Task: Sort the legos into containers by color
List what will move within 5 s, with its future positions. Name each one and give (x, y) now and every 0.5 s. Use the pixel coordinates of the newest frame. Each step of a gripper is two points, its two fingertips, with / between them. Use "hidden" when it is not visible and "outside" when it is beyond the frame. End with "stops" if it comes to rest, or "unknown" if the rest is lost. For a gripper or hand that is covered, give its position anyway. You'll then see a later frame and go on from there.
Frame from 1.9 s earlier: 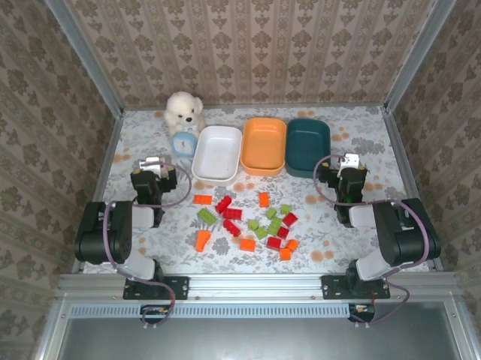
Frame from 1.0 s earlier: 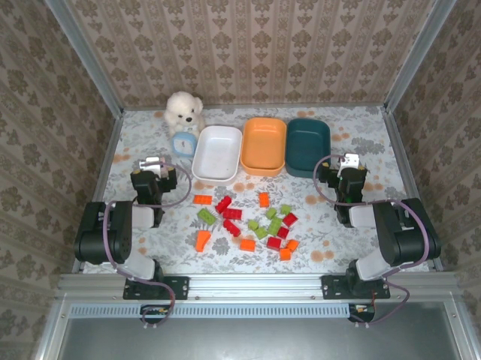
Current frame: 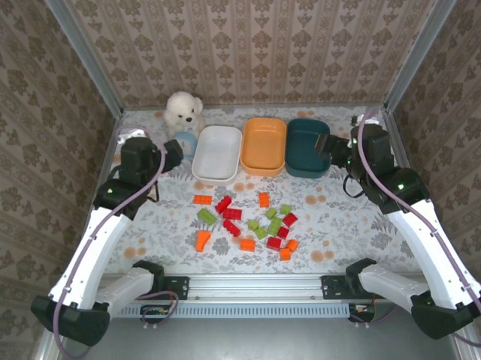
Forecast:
small orange lego: (292, 245) (292, 245) (292, 245) (292, 245) (291, 245) hidden hidden hidden hidden (301, 149) hidden
robot's left gripper: (144, 157)/(173, 146) (188, 182)/(217, 183) (188, 200)/(217, 202) (183, 204)/(212, 206) (182, 206)/(210, 208) (190, 211)/(216, 215) (201, 207)/(225, 211) (210, 163)/(233, 159) (210, 158)/(233, 153) (203, 171)/(226, 167) (196, 189)/(217, 186)
robot's right gripper: (323, 139)/(351, 145) (296, 191)/(320, 190) (297, 238)/(317, 238) (287, 241)/(304, 244) (286, 243)/(299, 247) (289, 243)/(298, 247) (289, 215)/(297, 218) (298, 140)/(304, 143) (300, 147)/(306, 150) (297, 132)/(311, 140) (279, 123)/(296, 127)

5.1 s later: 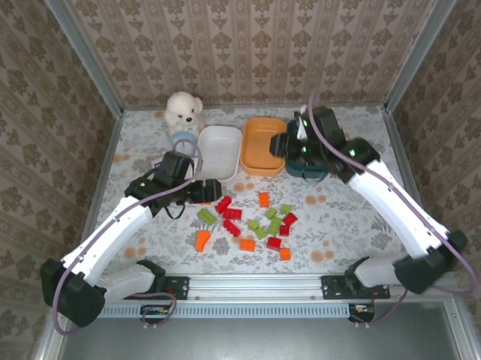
long green lego: (207, 217) (207, 217) (207, 217) (207, 217) (207, 217) (208, 213) (212, 193) (215, 174) (218, 158) stops
robot's left gripper: (197, 192)/(218, 190) (203, 201)/(220, 202) (194, 215)/(209, 206) (198, 218)/(210, 206) (201, 220)/(210, 211) (200, 218)/(206, 212) (201, 151)/(208, 147) (212, 152)/(218, 151) (211, 156)/(225, 154) (211, 136)/(229, 132) (212, 175)/(233, 174)
robot's right gripper: (273, 145)/(290, 147) (270, 208)/(284, 206) (268, 209)/(282, 207) (262, 211)/(275, 209) (262, 211)/(275, 208) (263, 211)/(276, 207) (266, 179)/(279, 179) (267, 171)/(281, 173) (272, 173)/(286, 176) (287, 185)/(303, 189) (291, 210)/(305, 216)

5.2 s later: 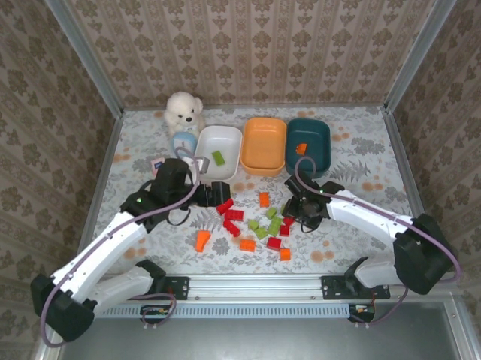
square red lego: (289, 219) hidden hidden hidden hidden (262, 151) stops
robot's left gripper: (211, 188)/(230, 189) (210, 193)/(228, 194) (211, 192)/(228, 194) (212, 190)/(229, 191) (205, 166)/(221, 159) (202, 161)/(218, 154) (199, 164)/(216, 156) (197, 171)/(214, 164) (196, 183)/(213, 177) (172, 193)/(190, 185) (147, 206)/(166, 197)
robot's right gripper: (287, 214)/(301, 221) (283, 216)/(294, 224) (284, 217)/(293, 224) (292, 217)/(299, 222) (257, 157)/(265, 159) (259, 147)/(267, 150) (256, 152)/(269, 156) (254, 124)/(269, 128) (263, 175)/(279, 173) (229, 222)/(245, 212) (192, 247)/(212, 239)

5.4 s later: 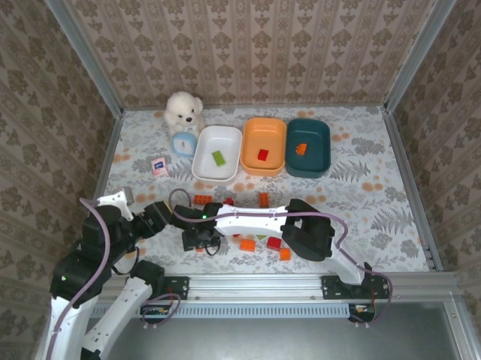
curved orange lego: (202, 240) (236, 209) (269, 179) (296, 155) (296, 157) stops
robot's left gripper: (146, 213)/(165, 205) (148, 214)/(167, 206) (171, 197)/(188, 191) (214, 185)/(233, 183) (220, 177)/(239, 175) (220, 177)/(239, 175) (232, 176)/(252, 178) (273, 192)/(289, 200) (280, 202)/(296, 211) (284, 205)/(294, 210) (287, 209)/(293, 213)
robot's right gripper: (189, 244)/(205, 242) (197, 241)/(203, 240) (228, 190)/(234, 190) (294, 154)/(299, 155) (294, 159)/(299, 161) (290, 161)/(301, 164) (298, 138)/(311, 143) (313, 181)/(329, 186) (314, 193)/(330, 195) (312, 193)/(328, 196) (311, 191)/(326, 194)

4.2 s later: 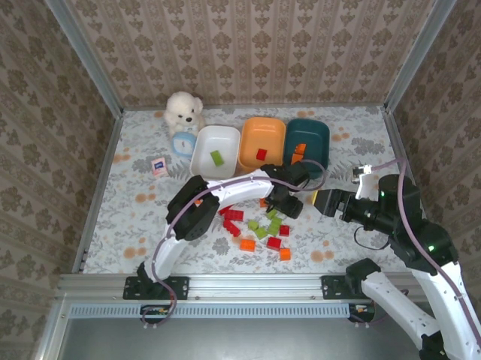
robot's left gripper: (279, 204)/(295, 212) (283, 205)/(295, 212) (286, 207)/(292, 211) (238, 157)/(246, 158) (208, 165)/(215, 166) (205, 168)/(216, 169) (202, 153)/(217, 154) (144, 173)/(161, 163) (132, 187)/(149, 176) stops
robot's right gripper: (313, 194)/(328, 196) (312, 193)/(327, 195) (309, 191)/(324, 193) (297, 177)/(309, 179) (261, 196)/(276, 194) (254, 197)/(270, 194) (241, 197)/(257, 190) (197, 209)/(212, 196) (191, 207)/(206, 193) (195, 208)/(209, 192) (195, 209)/(205, 197)

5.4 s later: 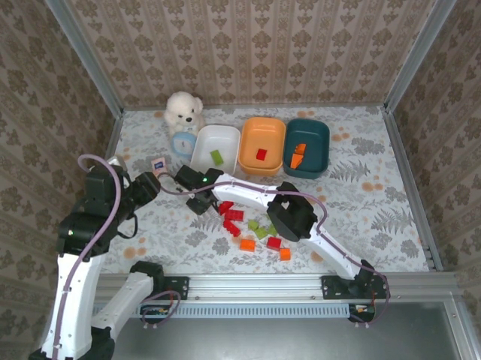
robot's left gripper: (136, 189)/(151, 179) (148, 189)/(164, 181) (213, 185)/(229, 183) (228, 176)/(244, 176) (242, 188)/(256, 193) (260, 204)/(272, 214) (282, 222)/(292, 236) (281, 222)/(289, 239) (284, 221)/(289, 235) (284, 224)/(288, 236) (285, 223)/(288, 230)
robot's right gripper: (196, 207)/(202, 201) (206, 198)/(212, 193) (295, 152)/(303, 152) (307, 162)/(315, 163) (305, 163)/(319, 165) (306, 128)/(324, 134) (319, 154)/(336, 157) (319, 157)/(335, 159) stops

